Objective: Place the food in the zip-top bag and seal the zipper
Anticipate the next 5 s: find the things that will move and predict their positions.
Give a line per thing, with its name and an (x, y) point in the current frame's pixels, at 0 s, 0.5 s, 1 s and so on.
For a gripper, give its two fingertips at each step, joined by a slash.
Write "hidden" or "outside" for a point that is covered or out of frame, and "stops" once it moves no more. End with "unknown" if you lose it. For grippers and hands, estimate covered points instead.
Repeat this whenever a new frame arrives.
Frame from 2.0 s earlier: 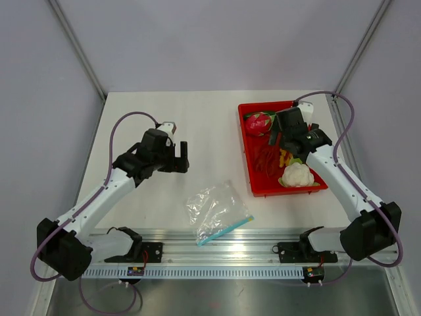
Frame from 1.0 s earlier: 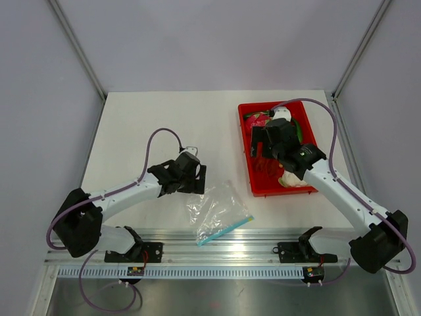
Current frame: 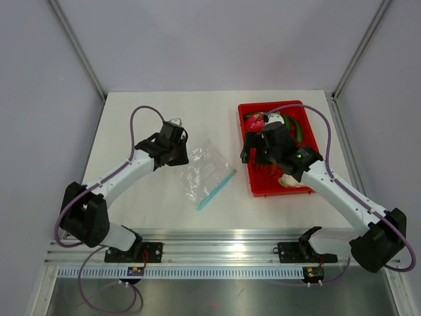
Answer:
clear zip-top bag with blue zipper: (204, 173) (210, 173) (211, 172) (211, 172) (210, 171) (205, 167) (200, 160) stops
robot's left gripper: (182, 161)/(188, 161) (191, 169)/(210, 175) (208, 192)/(219, 201) (215, 188)/(220, 192) (214, 189)/(218, 192) (212, 186)/(212, 186) (204, 168)/(204, 168) (205, 166)/(205, 166) (204, 164)/(204, 164) stops
robot's right gripper: (242, 155)/(264, 155) (254, 156)/(277, 159) (270, 155)/(291, 163) (268, 157)/(289, 164) (268, 157)/(289, 164) (266, 157)/(287, 164) (250, 157)/(269, 163) (222, 161)/(241, 166) (215, 157)/(232, 162) (212, 156)/(228, 161) (210, 159)/(224, 163)

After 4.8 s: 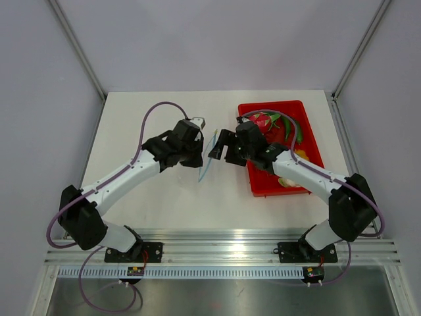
clear zip-top bag with blue zipper: (199, 158) (205, 160) (210, 163) (212, 164) (210, 163) (206, 164) (203, 163) (201, 160) (200, 157) stops
robot's left gripper: (202, 163)/(202, 163) (200, 159)/(200, 159) (201, 158)/(211, 159) (205, 157)/(218, 159) (208, 161)/(209, 161) (196, 157)/(196, 157) (196, 159)/(196, 159) (197, 160)/(197, 160) (195, 156)/(195, 156) stops
robot's right gripper: (210, 155)/(226, 160) (217, 160)/(217, 160) (216, 157)/(216, 157) (217, 158)/(217, 158) (218, 159)/(218, 159) (223, 164)/(223, 164) (216, 162)/(230, 164) (244, 135)/(262, 140) (265, 148)/(282, 155) (251, 152)/(260, 155) (251, 152)/(259, 155)

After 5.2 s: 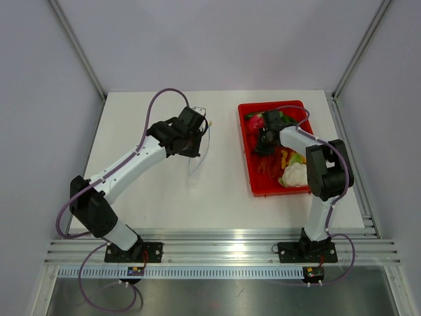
clear zip-top bag with blue zipper: (198, 155) (206, 155) (218, 157) (224, 148) (224, 146) (221, 145) (222, 145) (223, 149) (226, 152) (228, 153) (222, 152)
red chili pepper: (254, 147) (262, 136) (250, 140) (241, 145) (232, 147) (227, 149) (227, 149) (229, 144) (232, 147) (227, 155) (220, 159)
robot's left gripper: (195, 153)/(195, 153) (204, 155)/(204, 155) (215, 156)/(215, 156) (219, 148)/(219, 148) (220, 147)/(220, 147) (216, 149)/(216, 149) (220, 146)/(220, 146) (221, 155)/(221, 155) (218, 154)/(218, 154) (223, 159)/(223, 159) (219, 155)/(219, 155)
robot's right gripper: (256, 154)/(256, 155) (263, 143)/(265, 144) (250, 147)/(252, 148) (239, 150)/(241, 152) (230, 154)/(231, 156) (225, 155)/(226, 157) (225, 155)/(226, 158) (226, 147)/(227, 149) (231, 153)/(233, 155) (226, 150)/(234, 159) (253, 142)/(259, 147)

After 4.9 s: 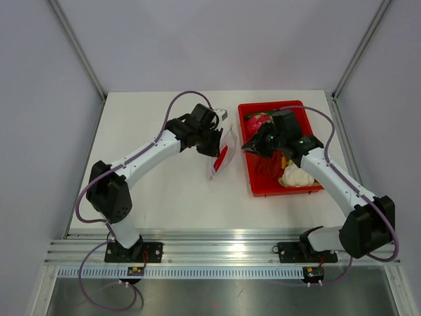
green chili pepper: hidden (286, 126) (288, 127) (288, 126) (293, 123) (263, 140) (242, 149) (229, 151) (227, 142) (225, 148) (221, 158)
robot's right gripper: (244, 147)/(247, 150) (286, 133)/(299, 138) (284, 127)/(296, 131) (290, 127)/(290, 127) (293, 126)/(295, 127) (262, 144)/(264, 145) (246, 157)/(248, 158) (231, 154)/(233, 155) (228, 145)/(230, 147) (225, 149)/(228, 150) (233, 144)/(240, 146)

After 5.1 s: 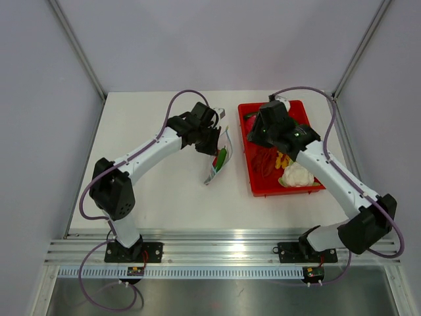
long green chili pepper: (297, 129) hidden (297, 129) (297, 129) hidden hidden (247, 128) (237, 130) (230, 135) (228, 133) (229, 142)
robot's left gripper: (217, 154)/(217, 154) (217, 155)/(217, 155) (217, 155)/(217, 155) (217, 156)/(217, 156) (217, 158)/(217, 158) (219, 154)/(219, 154) (224, 151)/(224, 151) (224, 151)/(224, 151) (222, 153)/(222, 153) (224, 153)/(224, 153) (226, 151)/(226, 151)
robot's right gripper: (249, 136)/(256, 139) (294, 144)/(303, 148) (294, 135)/(304, 138) (296, 138)/(301, 139) (300, 131)/(306, 133) (276, 129)/(282, 132) (251, 145)/(256, 149) (233, 148)/(237, 151) (226, 153)/(230, 156) (227, 141)/(232, 145) (226, 158)/(231, 162)

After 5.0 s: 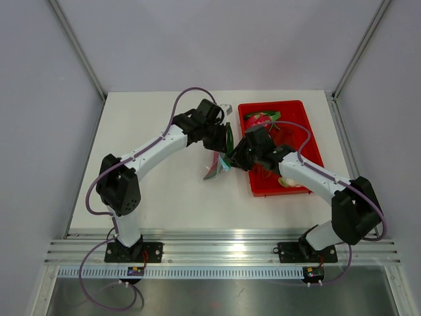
clear zip-top bag with blue zipper: (219, 157) (225, 153) (234, 148) (231, 151) (225, 149) (221, 140) (221, 141) (220, 143) (219, 144) (219, 148) (222, 153)
red chili pepper: (213, 164) (219, 162) (229, 159) (226, 160) (220, 158) (219, 147) (218, 149) (216, 151) (213, 152) (216, 153) (225, 153)
green chili pepper: (217, 167) (222, 164) (231, 161) (229, 163) (222, 159) (222, 143) (221, 145) (219, 146) (216, 151) (217, 155) (222, 159)
long green chili pepper: (229, 143) (240, 139) (255, 133) (242, 146) (230, 151) (228, 150) (223, 148) (221, 148) (221, 144) (221, 149) (222, 159)
robot's left gripper: (227, 151)/(227, 151) (229, 152)/(229, 152) (237, 147)/(237, 147) (236, 154)/(236, 154) (225, 150)/(225, 150) (219, 139)/(219, 139) (215, 145)/(215, 145) (216, 145)/(216, 145) (214, 148)/(214, 148) (215, 149)/(215, 149) (218, 152)/(218, 152)
robot's right gripper: (226, 160)/(231, 164) (230, 162)/(235, 165) (251, 150)/(257, 153) (236, 167)/(239, 173) (232, 165)/(233, 172) (228, 163)/(229, 170) (223, 161)/(224, 168) (220, 159)/(221, 166) (219, 153)/(220, 160) (220, 145)/(224, 156) (233, 151)/(239, 156)

